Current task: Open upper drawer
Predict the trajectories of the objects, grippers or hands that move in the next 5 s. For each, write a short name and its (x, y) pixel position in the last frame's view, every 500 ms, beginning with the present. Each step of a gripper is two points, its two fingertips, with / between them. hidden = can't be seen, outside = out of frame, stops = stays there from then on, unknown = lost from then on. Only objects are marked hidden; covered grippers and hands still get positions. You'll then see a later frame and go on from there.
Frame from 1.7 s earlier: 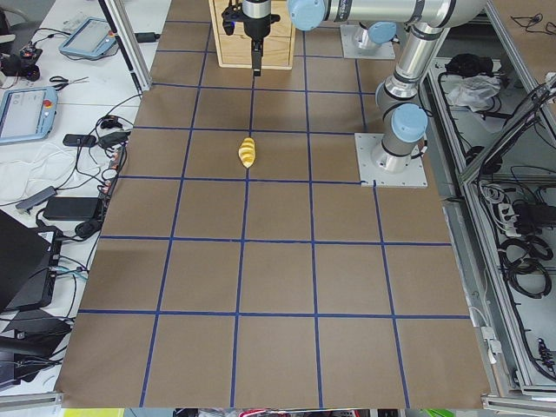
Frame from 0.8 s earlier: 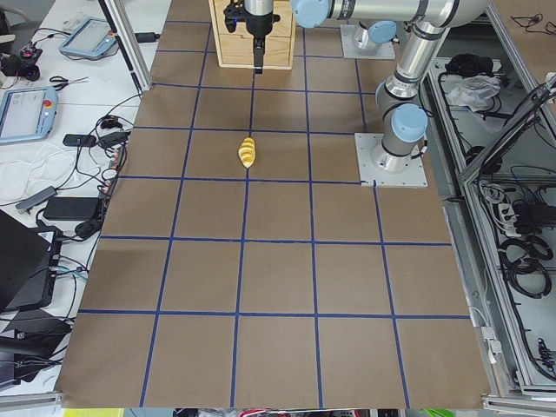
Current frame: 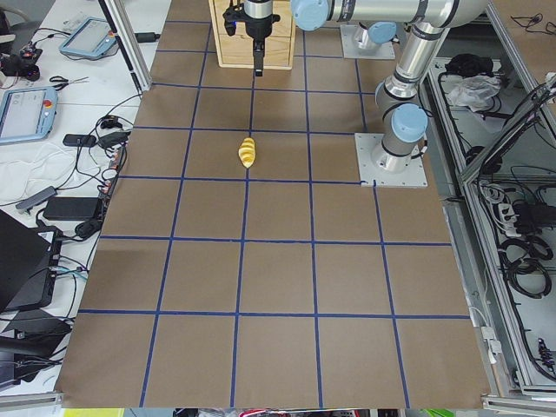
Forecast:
robot gripper: (259, 76)/(259, 73) (255, 74)/(255, 71) (251, 72)/(251, 69) (248, 67)/(249, 64) (248, 55)/(249, 52) (248, 43)/(249, 40) stops

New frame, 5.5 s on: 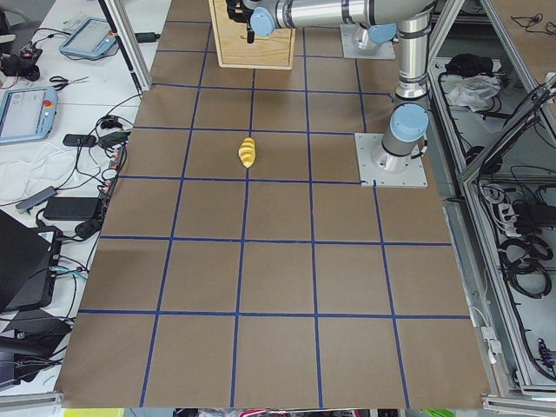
robot gripper: (249, 43)/(251, 41) (249, 43)/(250, 40) (246, 45)/(248, 43) (245, 47)/(246, 45) (244, 48)/(246, 45) (243, 50)/(245, 47) (243, 50)/(245, 48) (242, 51)/(243, 49) (239, 53)/(241, 50) (237, 54)/(239, 52) (236, 56)/(237, 54)

